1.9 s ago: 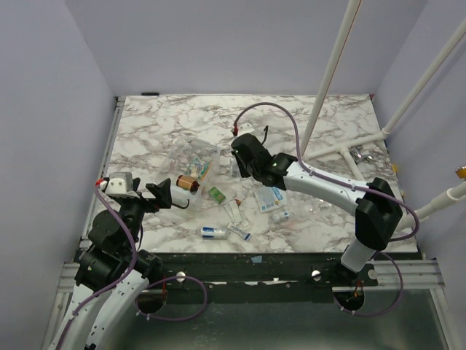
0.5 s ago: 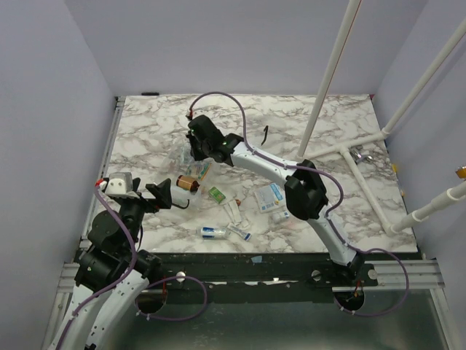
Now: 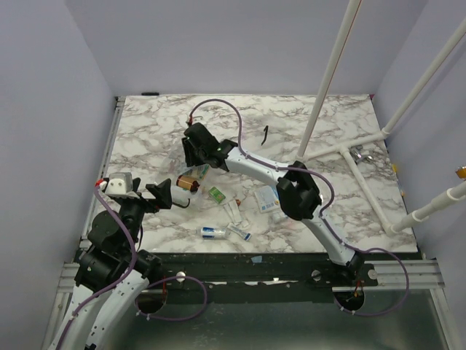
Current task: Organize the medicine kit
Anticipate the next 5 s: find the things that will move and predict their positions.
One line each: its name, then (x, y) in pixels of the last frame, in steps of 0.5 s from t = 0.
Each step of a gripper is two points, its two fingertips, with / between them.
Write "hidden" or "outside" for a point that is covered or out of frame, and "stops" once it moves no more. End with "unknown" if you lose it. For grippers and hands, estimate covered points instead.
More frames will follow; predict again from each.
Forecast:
robot's left gripper: (139, 178)/(168, 178) (141, 178)/(170, 178) (162, 183)/(186, 184) (189, 193)/(210, 197) (211, 203)/(229, 214) (214, 213)/(232, 227) (215, 212)/(233, 226) (217, 212)/(234, 227) (216, 213)/(232, 228) (212, 212)/(229, 228) (199, 204)/(217, 220)
robot's right gripper: (187, 161)/(197, 158) (186, 145)/(200, 141) (218, 158)/(234, 152) (254, 183)/(272, 180) (272, 203)/(290, 206) (277, 211)/(294, 218) (275, 210)/(289, 220) (275, 213)/(285, 222) (281, 215)/(283, 217) (280, 212)/(283, 214) (271, 193)/(274, 193)

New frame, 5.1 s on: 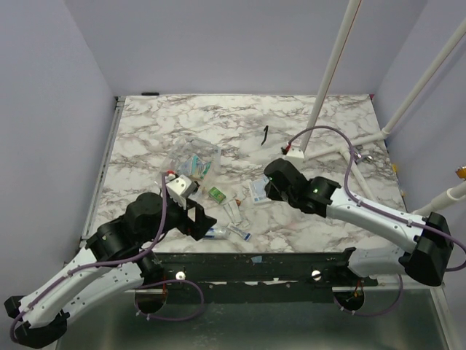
small white gauze roll: hidden (233, 159) (197, 155) (185, 162) (180, 166) stops
robot's left gripper: (197, 204)/(216, 219) (178, 199)/(200, 212) (161, 199)/(184, 210) (158, 201)/(182, 211) (158, 200)/(182, 210) (158, 200)/(182, 210) (176, 197)/(200, 209) (202, 203)/(224, 215) (220, 197)/(242, 208) (221, 191)/(243, 201) (219, 186)/(241, 194)
robot's right gripper: (268, 187)/(270, 188) (231, 167)/(233, 166) (195, 163)/(197, 162) (182, 167)/(184, 167) (176, 167)/(186, 167) (183, 151)/(196, 150) (216, 161)/(231, 157) (249, 187)/(262, 182) (266, 180)/(278, 180) (264, 185)/(275, 185) (264, 185)/(267, 186)

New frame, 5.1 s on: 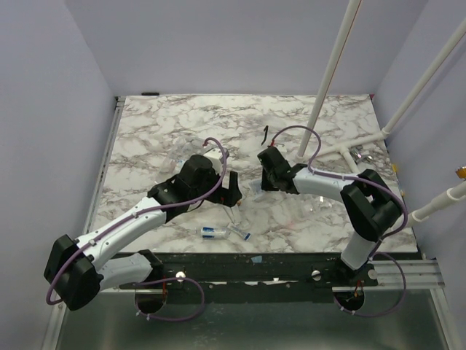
flat blue and white pouch: (262, 188) (264, 190) (259, 171) (240, 145) (199, 149) (193, 161) (194, 169) stops
robot's left gripper: (220, 187)/(242, 195) (220, 200)/(241, 206) (220, 199)/(241, 205) (209, 186)/(231, 195) (185, 186)/(210, 194) (171, 190)/(196, 198) (170, 194)/(195, 202) (169, 195)/(194, 203) (175, 194)/(199, 203) (189, 197)/(212, 206) (199, 201)/(221, 209)
robot's right gripper: (265, 185)/(265, 185) (268, 187)/(268, 187) (266, 170)/(266, 170) (242, 140)/(242, 140) (201, 143)/(201, 143) (193, 155)/(193, 155) (190, 161)/(197, 157) (200, 142)/(211, 137) (237, 159)/(252, 154) (271, 175)/(287, 173) (282, 184)/(295, 183)

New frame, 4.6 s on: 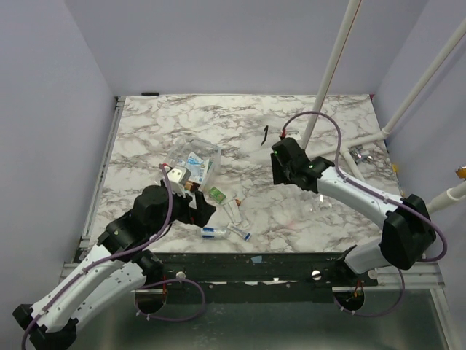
clear plastic divider tray: (304, 200) (304, 200) (304, 200) (300, 200) (286, 201) (271, 203) (266, 203) stops
robot's left gripper: (193, 198)/(215, 207) (200, 201)/(221, 208) (198, 200)/(220, 203) (189, 197)/(212, 196) (177, 193)/(201, 187) (166, 185)/(190, 174) (162, 181)/(186, 170) (164, 179)/(189, 175) (165, 184)/(191, 186) (167, 191)/(192, 196) (168, 191)/(193, 197)
robot's right gripper: (277, 177)/(293, 175) (282, 186)/(294, 185) (280, 191)/(288, 190) (277, 191)/(277, 191) (260, 193)/(260, 193) (241, 197)/(241, 197) (239, 200)/(246, 197) (227, 190)/(237, 184) (216, 198)/(229, 190) (213, 201)/(225, 192) (215, 198)/(221, 193)

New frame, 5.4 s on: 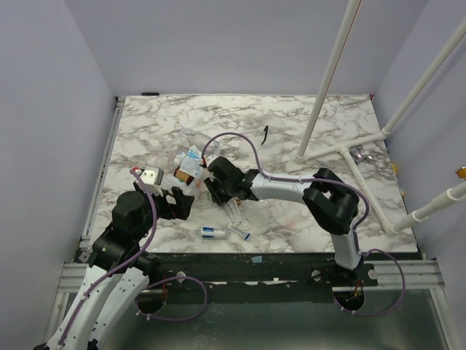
small green box: hidden (227, 189) hidden hidden hidden hidden hidden hidden (270, 188) hidden (270, 188)
robot's left gripper: (168, 191)/(193, 196) (168, 191)/(193, 196) (169, 191)/(194, 197) (171, 192)/(195, 198) (173, 193)/(197, 201) stops
robot's right gripper: (214, 199)/(219, 195) (223, 187)/(228, 184) (249, 190)/(254, 187) (274, 187)/(280, 185) (277, 189)/(282, 187) (272, 192)/(277, 189) (265, 191)/(273, 187) (264, 184)/(275, 179) (246, 188)/(259, 180) (232, 212)/(244, 205) (225, 219)/(238, 213)

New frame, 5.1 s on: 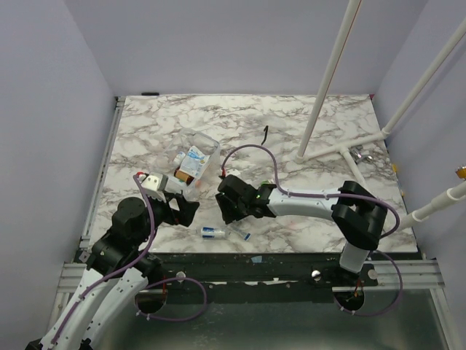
white adhesive bandage strips: hidden hidden hidden hidden (233, 211) (234, 207) (238, 195) hidden hidden hidden hidden
robot's right gripper: (224, 218)/(237, 212) (227, 215)/(241, 210) (228, 212)/(243, 207) (228, 215)/(243, 209) (233, 213)/(235, 212) (234, 207)/(234, 207) (238, 187)/(238, 187) (249, 173)/(249, 173) (254, 176)/(254, 176) (257, 175)/(257, 175) (255, 178)/(255, 179)

